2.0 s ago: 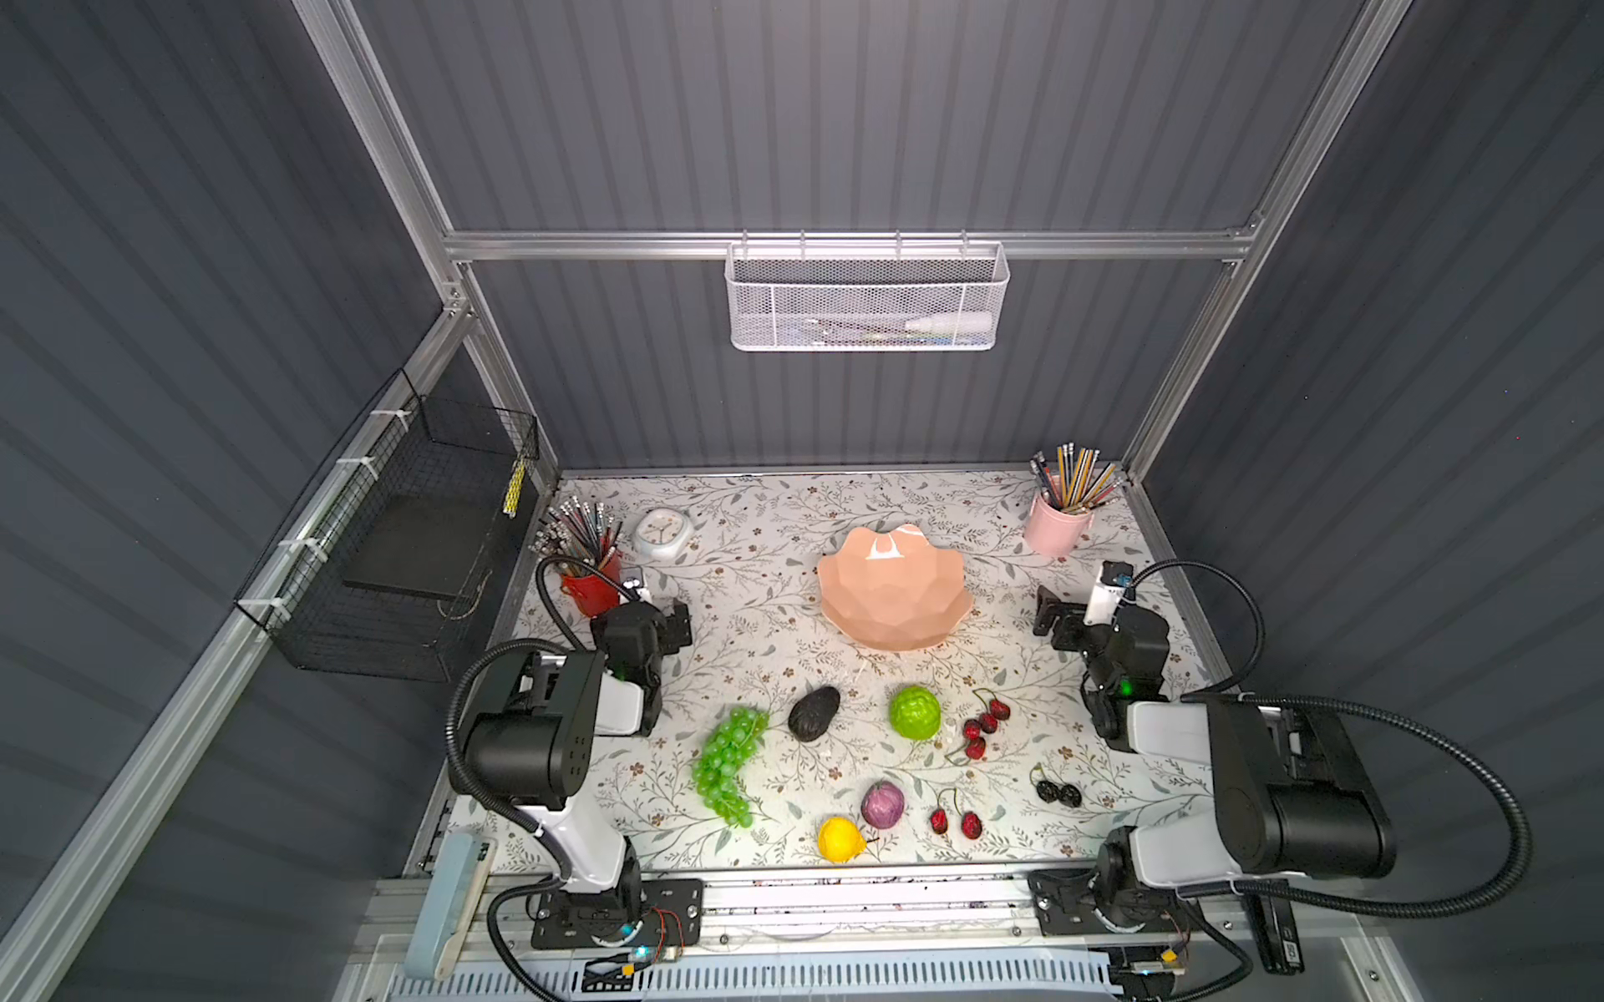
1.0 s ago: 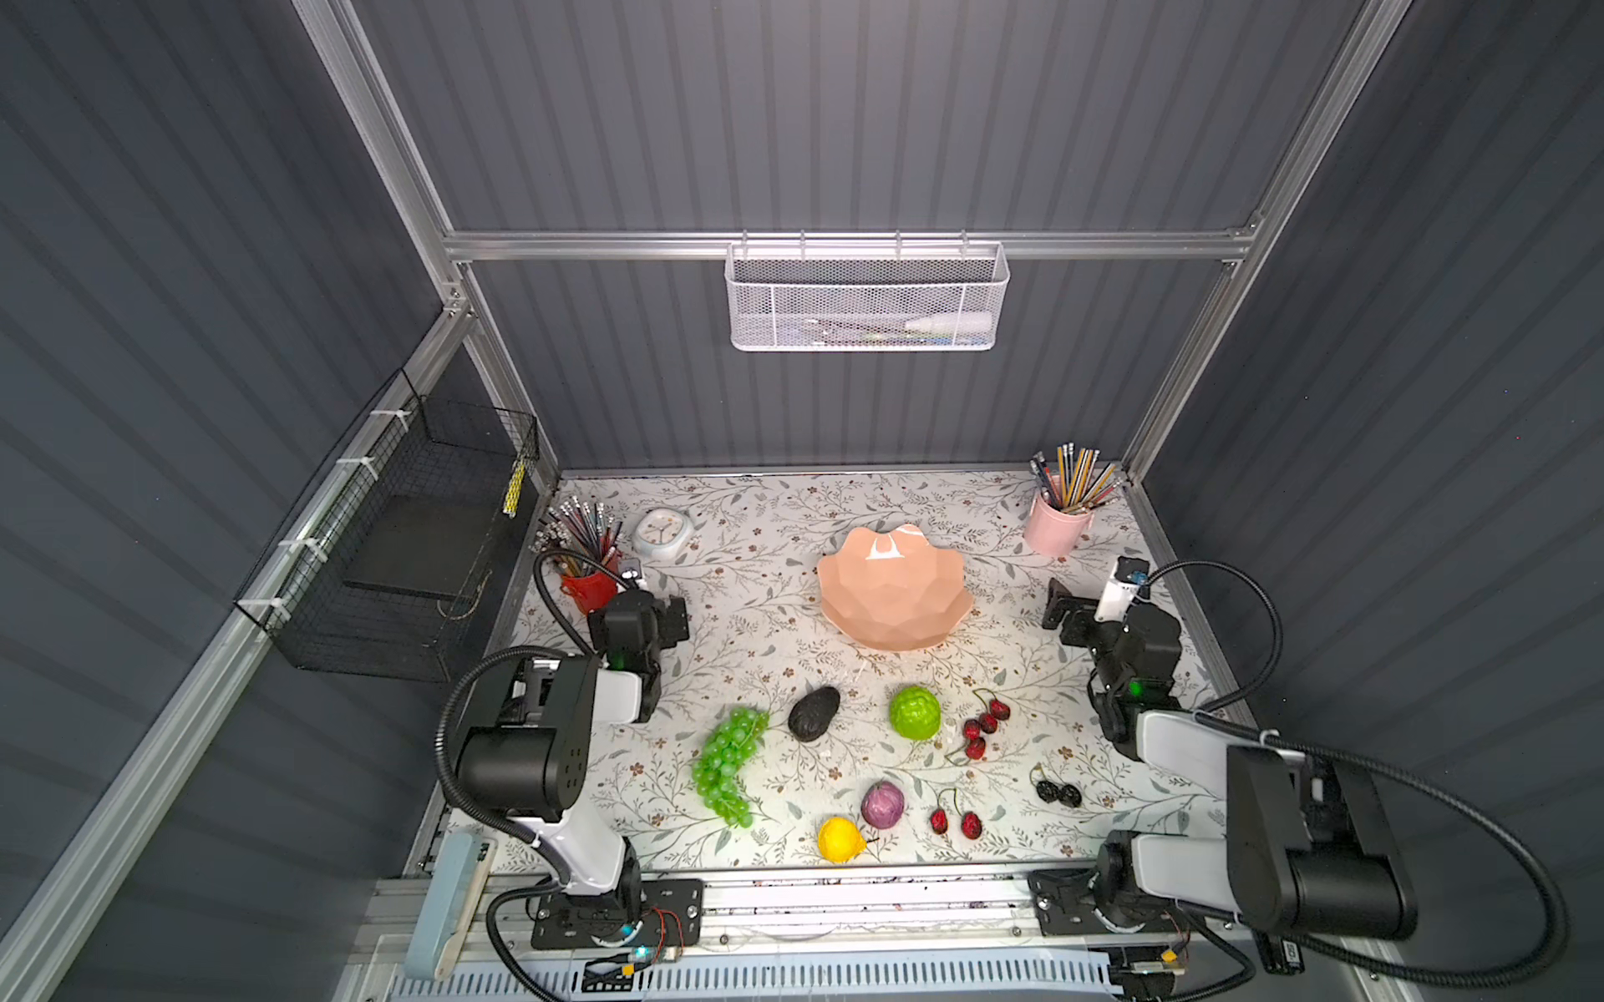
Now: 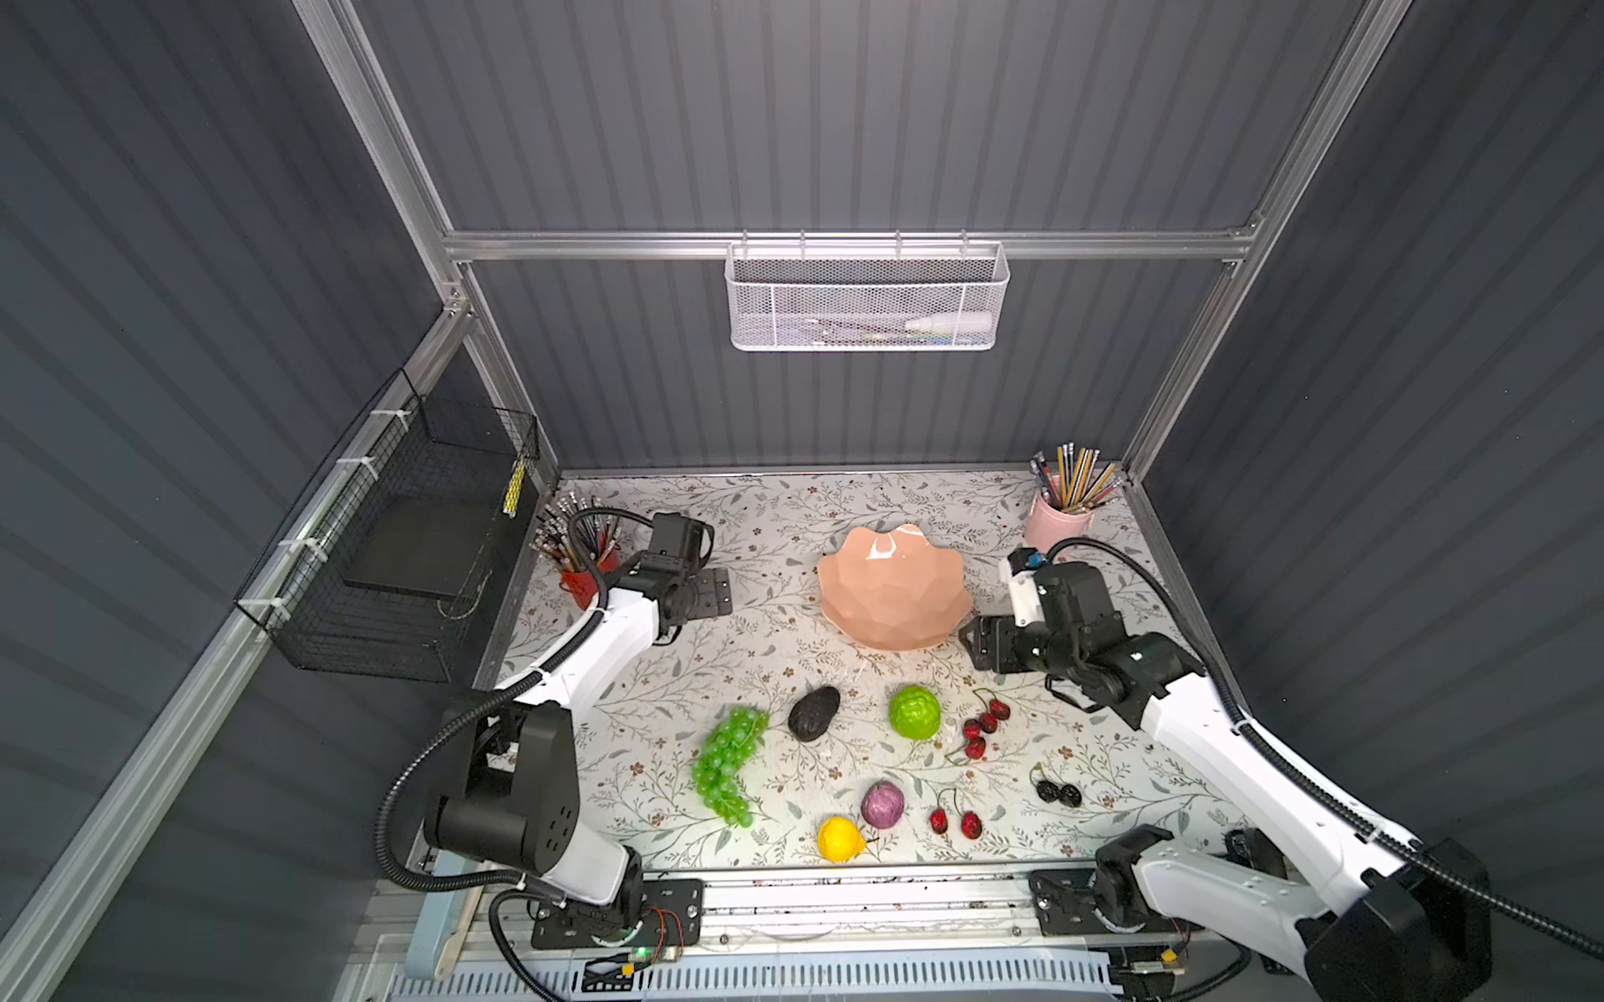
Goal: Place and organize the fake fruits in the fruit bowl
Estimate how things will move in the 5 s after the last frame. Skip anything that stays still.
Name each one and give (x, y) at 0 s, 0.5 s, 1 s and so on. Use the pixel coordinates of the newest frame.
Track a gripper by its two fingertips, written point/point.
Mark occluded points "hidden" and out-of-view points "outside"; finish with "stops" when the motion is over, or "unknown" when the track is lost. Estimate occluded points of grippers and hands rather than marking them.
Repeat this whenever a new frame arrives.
round green fruit: (915, 711) (915, 711) (917, 714) (929, 701) (928, 652) (912, 587) (905, 569) (902, 575) stops
left gripper: (732, 611)/(727, 574) (762, 624)/(757, 581) (758, 622)/(753, 579) (757, 618)/(750, 576) (755, 623)/(748, 581) (752, 634)/(746, 591) (752, 634)/(744, 591) (755, 631)/(747, 588) (760, 627)/(755, 585) (783, 635)/(784, 592) (830, 676)/(842, 636)
right gripper: (975, 666)/(965, 624) (902, 724)/(890, 684) (900, 732)/(886, 692) (911, 720)/(896, 680) (910, 667)/(899, 628) (892, 596)/(887, 559) (885, 576)/(880, 541) (882, 583)/(877, 548) (881, 584)/(873, 547) (902, 599)/(892, 557) (932, 636)/(922, 591)

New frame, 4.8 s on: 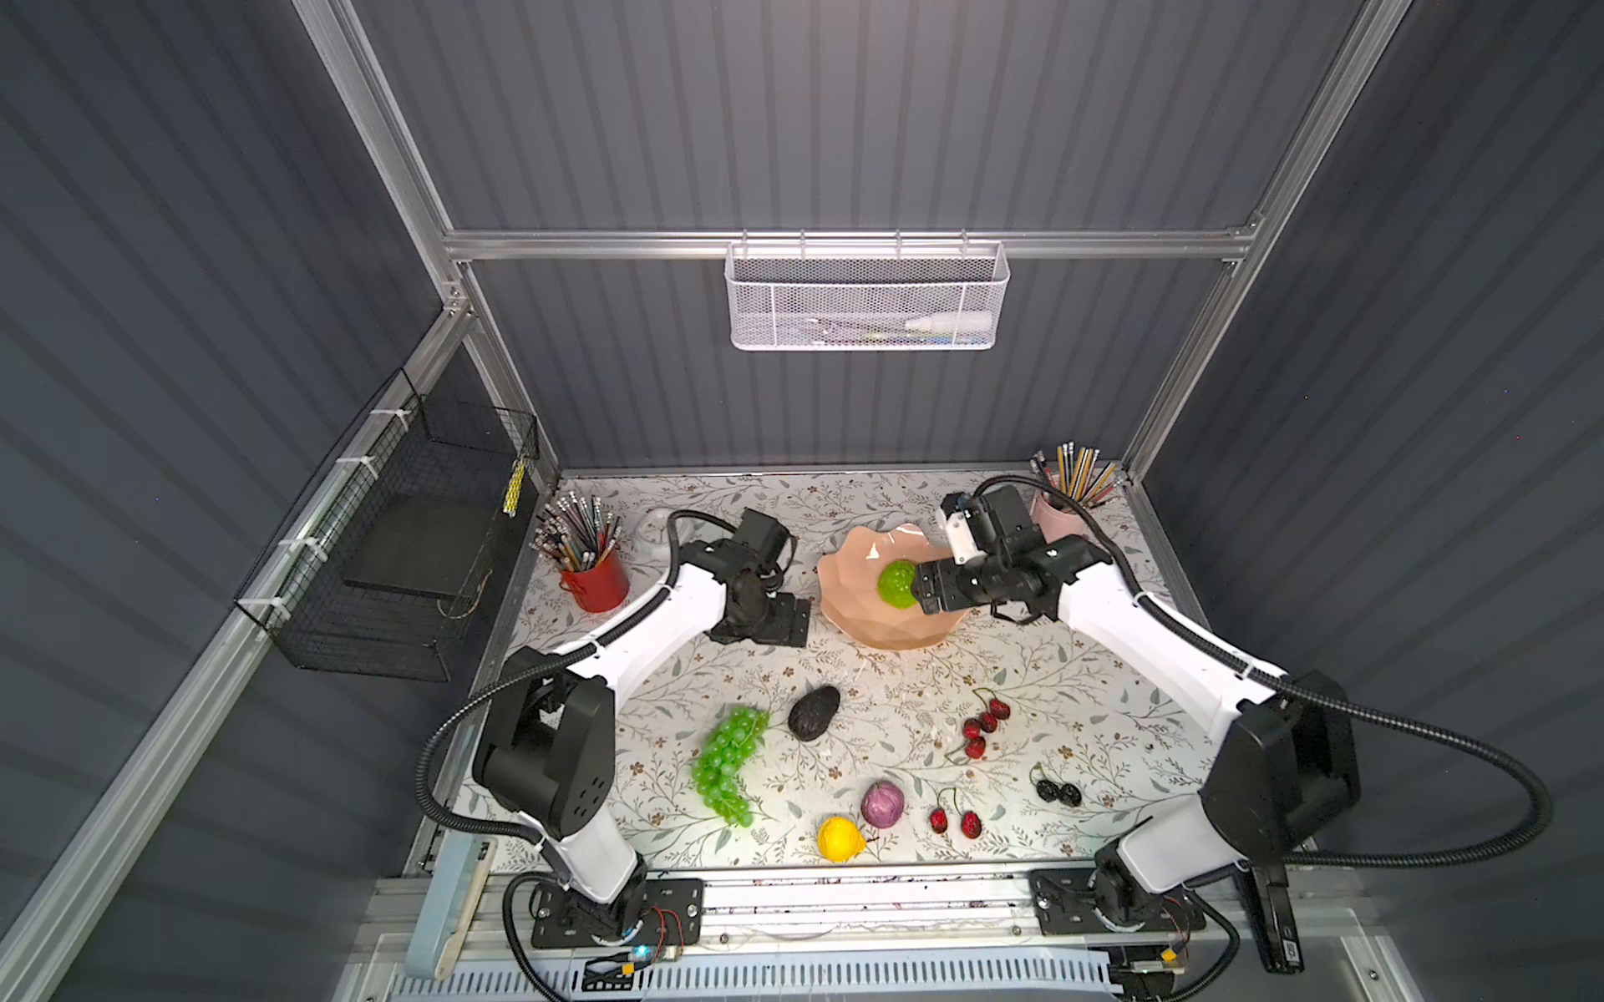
dark avocado: (815, 714) (811, 714) (807, 714) (809, 713) (815, 668) (849, 582) (861, 567) (862, 569) (872, 584) stops
left gripper: (805, 644)/(810, 601) (831, 697)/(844, 657) (824, 721)/(844, 692) (792, 708)/(829, 720) (799, 666)/(835, 670) (835, 587)/(866, 576) (846, 572)/(878, 560) (847, 574)/(880, 561) (857, 579)/(890, 551) (870, 566)/(877, 526) (817, 651)/(819, 606)
right gripper: (925, 614)/(915, 569) (931, 634)/(921, 590) (930, 631)/(920, 588) (930, 631)/(920, 586) (933, 631)/(923, 586) (938, 631)/(928, 586) (943, 635)/(933, 590) (947, 641)/(937, 596) (950, 649)/(940, 604) (955, 659)/(942, 614) (907, 789)/(885, 749)

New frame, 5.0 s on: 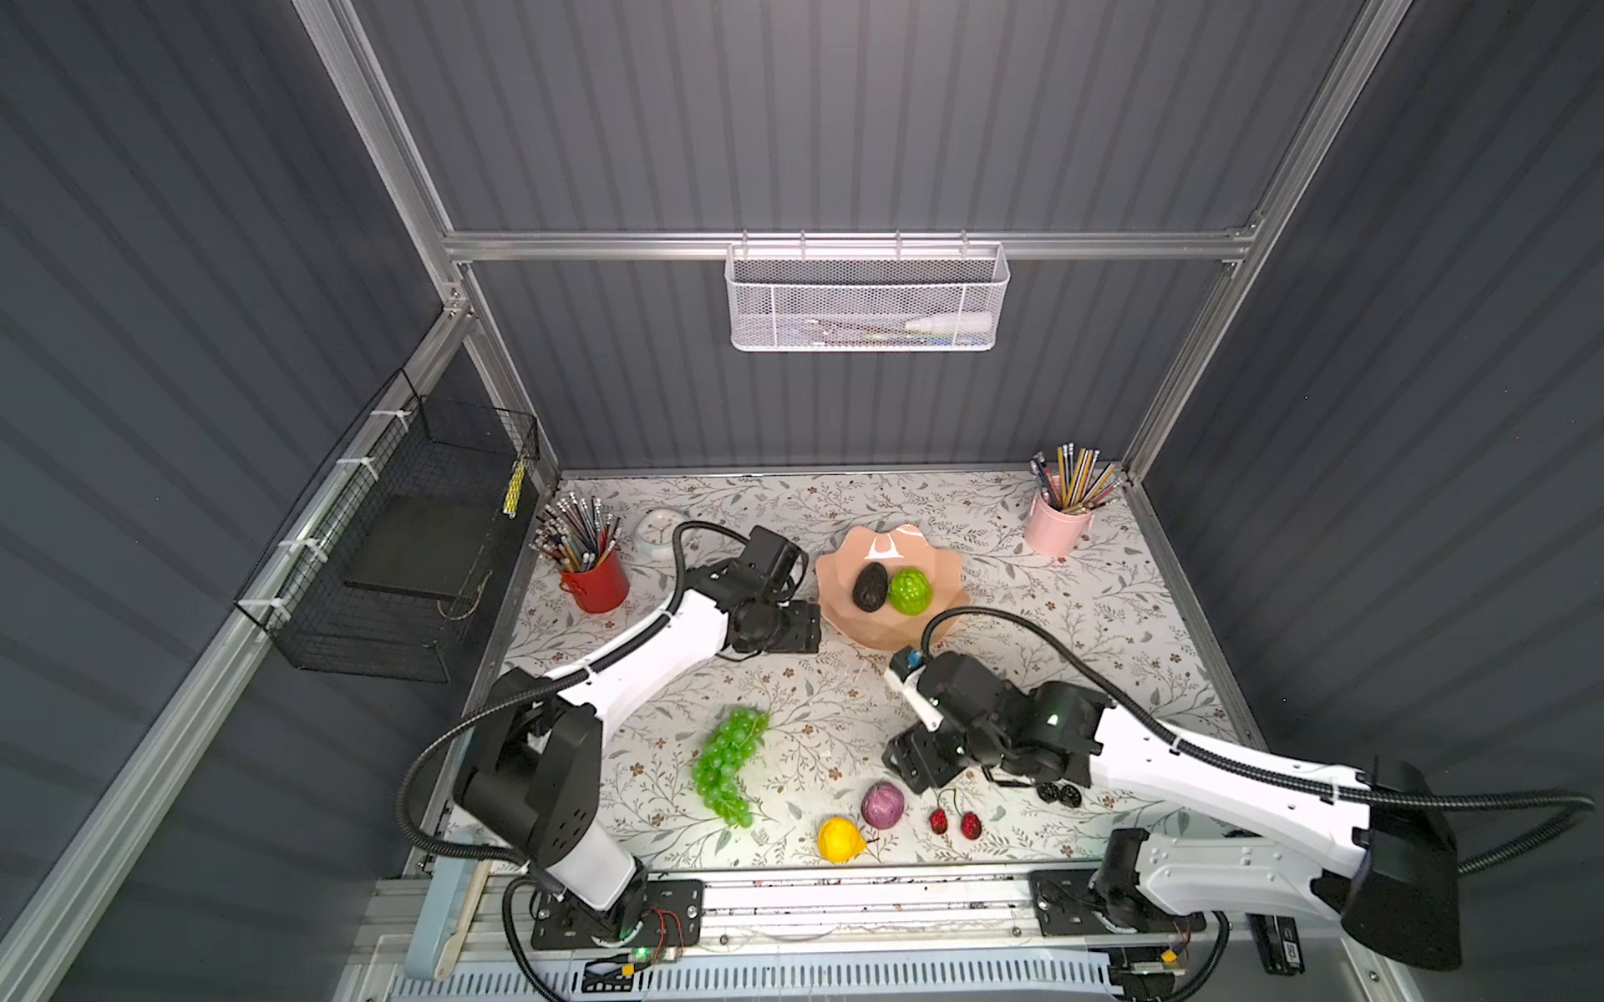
round purple fruit: (882, 804) hidden hidden hidden hidden hidden hidden hidden (892, 611) stops
left gripper: (817, 651)/(819, 606) (799, 666)/(799, 619) (787, 671)/(784, 625) (774, 676)/(769, 631) (768, 680)/(762, 634) (762, 684)/(755, 637) (763, 695)/(758, 648) (796, 739)/(803, 693) (828, 793)/(848, 748) (850, 869)/(880, 829) (848, 875)/(881, 837)
right gripper: (907, 789)/(885, 749) (880, 839)/(855, 797) (887, 765)/(863, 724) (895, 691)/(872, 651) (889, 671)/(870, 633) (884, 650)/(869, 614) (882, 636)/(870, 600) (895, 646)/(884, 606) (908, 653)/(898, 610) stops

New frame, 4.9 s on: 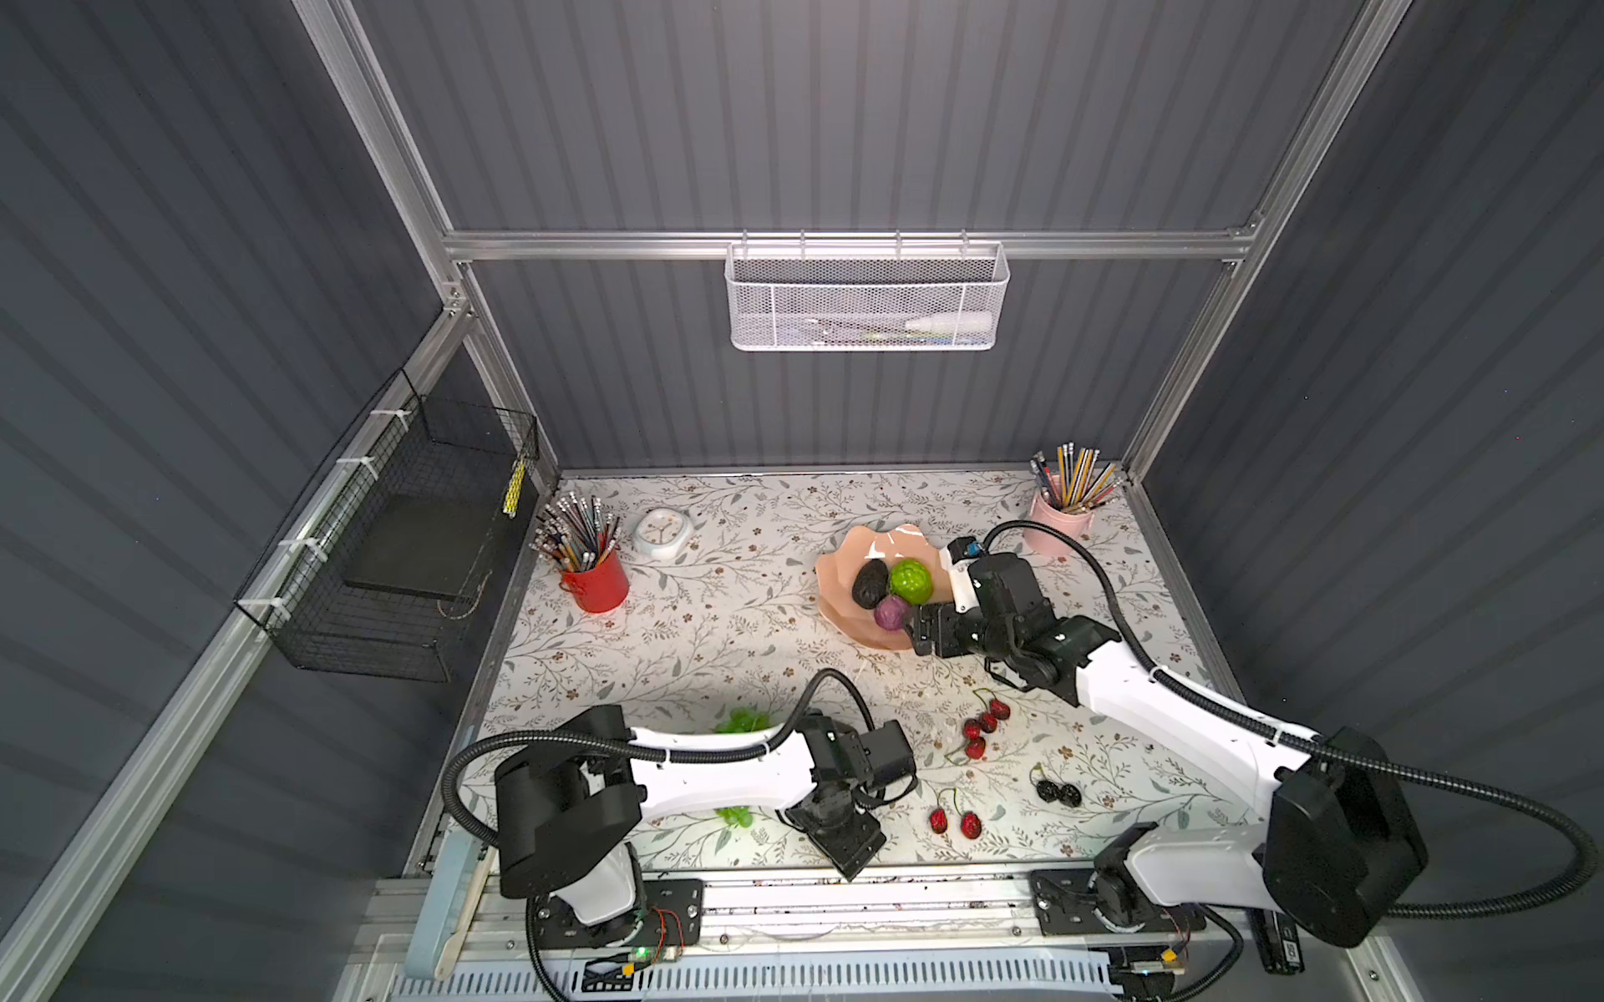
yellow lemon: hidden hidden (852, 744) (852, 594) hidden hidden (862, 619) stops
left gripper: (850, 877)/(882, 839) (842, 867)/(875, 829) (847, 769)/(870, 726) (857, 614)/(867, 574) (862, 616)/(875, 579) (872, 610)/(883, 572) (882, 604)/(892, 566) (822, 631)/(830, 586) (772, 706)/(792, 681) (767, 710)/(784, 694) (763, 713)/(776, 706)
right gripper: (917, 654)/(910, 609) (917, 654)/(910, 609) (932, 651)/(922, 606) (957, 654)/(947, 609) (955, 661)/(945, 616) (957, 659)/(947, 614) (960, 656)/(950, 611) (957, 659)/(947, 614) (947, 664)/(935, 621) stops

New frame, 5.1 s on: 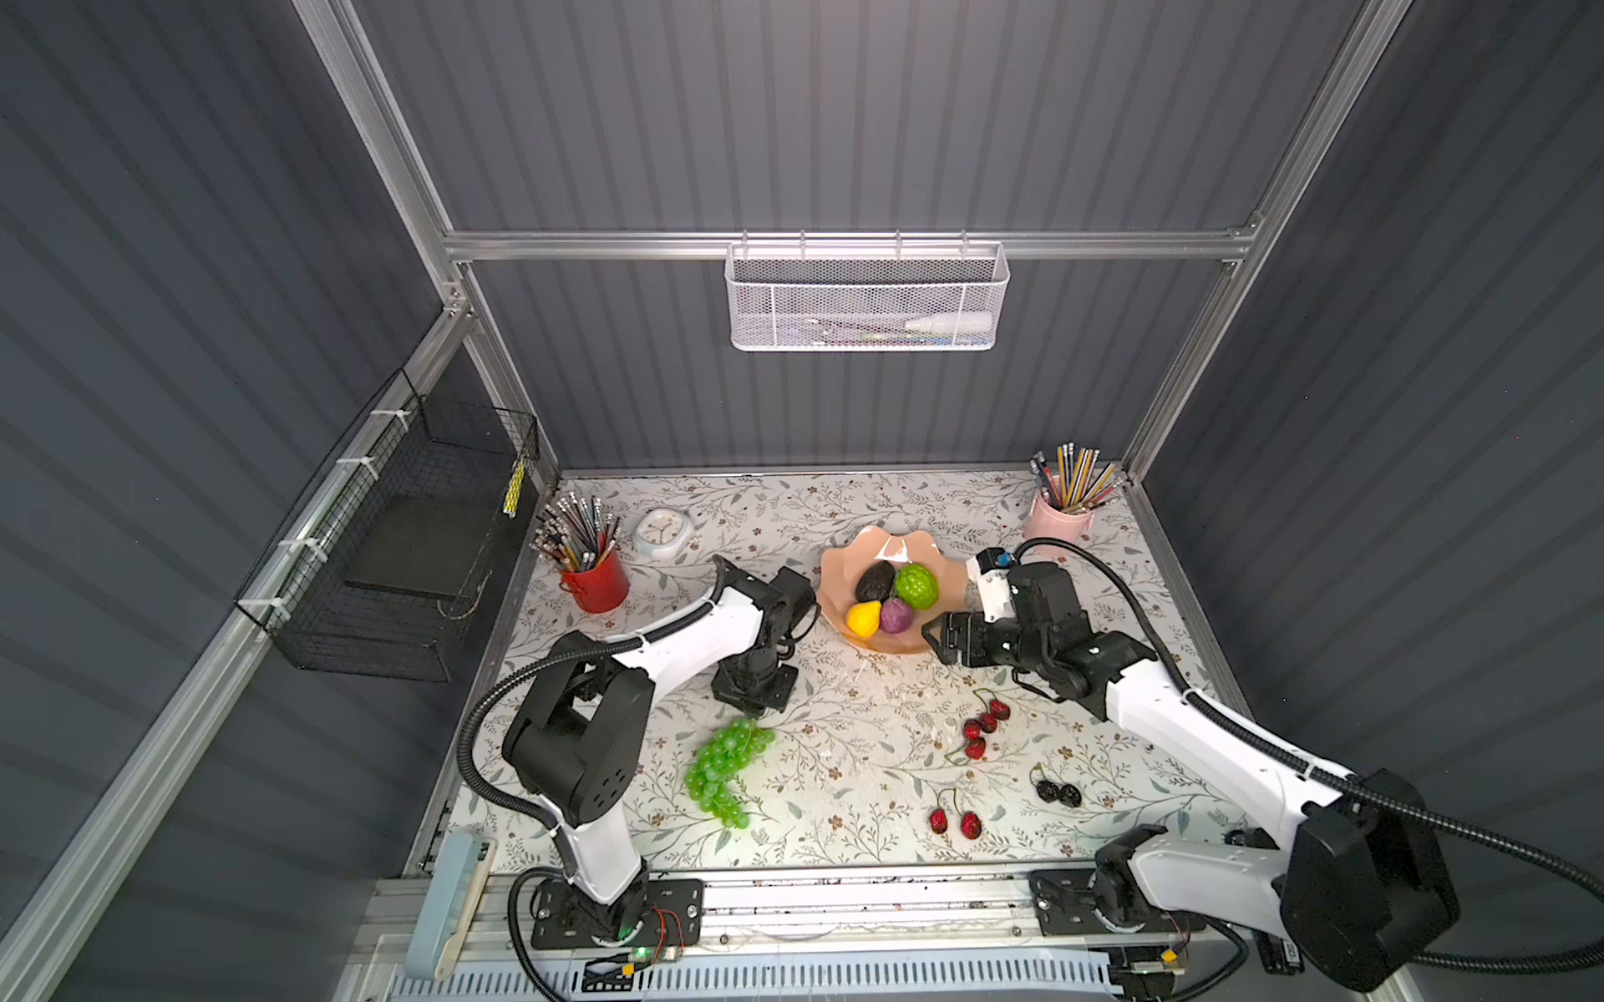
green grape bunch: (724, 769) (727, 762) (787, 697) (847, 633) (898, 583) (912, 594) (900, 616) (865, 614) stops
left gripper: (762, 714)/(774, 709) (762, 701)/(772, 699) (804, 649)/(812, 643) (846, 596)/(853, 588) (884, 554)/(889, 544) (907, 556)/(912, 546) (890, 584)/(895, 574) (847, 579)/(850, 569) (835, 566)/(837, 559) (845, 554)/(847, 546) (860, 550)/(854, 529)
right gripper: (940, 661)/(927, 619) (937, 661)/(927, 619) (942, 652)/(932, 610) (946, 643)/(936, 601) (952, 637)/(942, 595) (962, 641)/(952, 599) (957, 644)/(947, 601) (940, 629)/(927, 589) (930, 621)/(915, 584) stops

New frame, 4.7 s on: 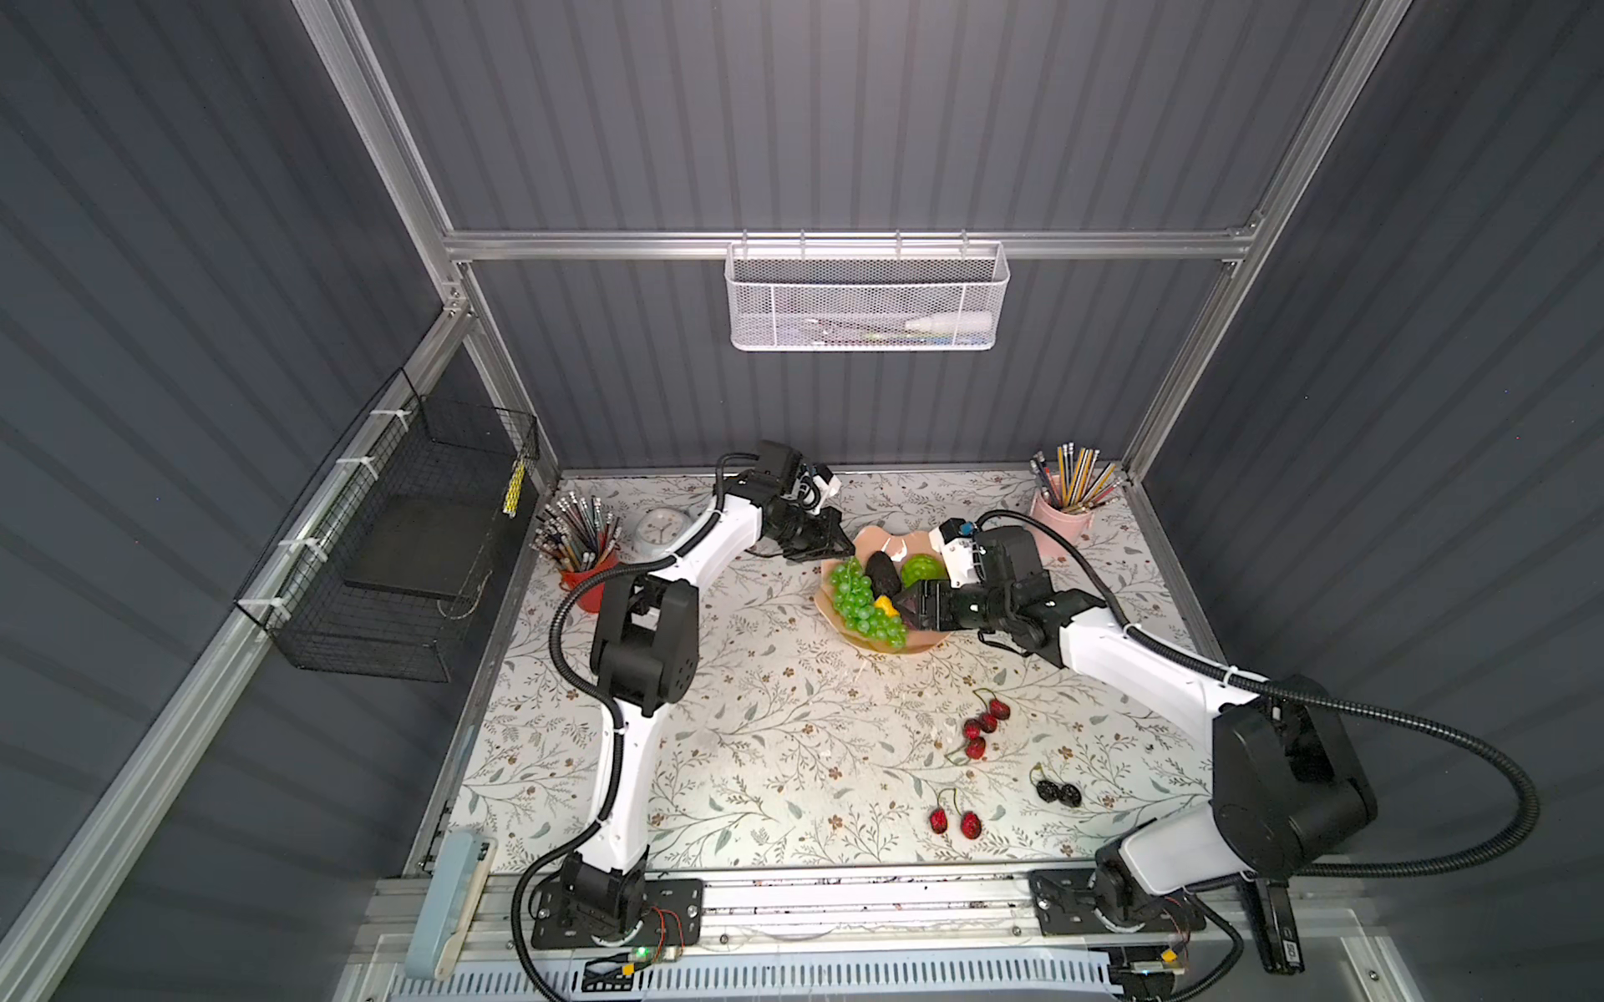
pair of black cherries: (1058, 792) (1058, 792) (1058, 792) (1058, 792) (1058, 792) (1055, 790) (1037, 785) (1009, 788) (981, 790) stops
left gripper: (850, 551)/(852, 544) (867, 549)/(855, 519) (832, 556)/(825, 521) (802, 611)/(805, 579) (810, 618)/(812, 587) (817, 624)/(817, 594) (817, 624)/(817, 594) (815, 627)/(815, 597) stops
right gripper: (912, 626)/(900, 589) (935, 624)/(922, 584) (995, 681)/(987, 641) (1025, 724)/(1035, 681) (1035, 757)/(1034, 718) (1042, 782)/(1033, 748) (1034, 771)/(1029, 752) (1014, 758)/(1011, 730) (995, 744)/(992, 708) (960, 743)/(955, 703) (939, 769)/(929, 729)

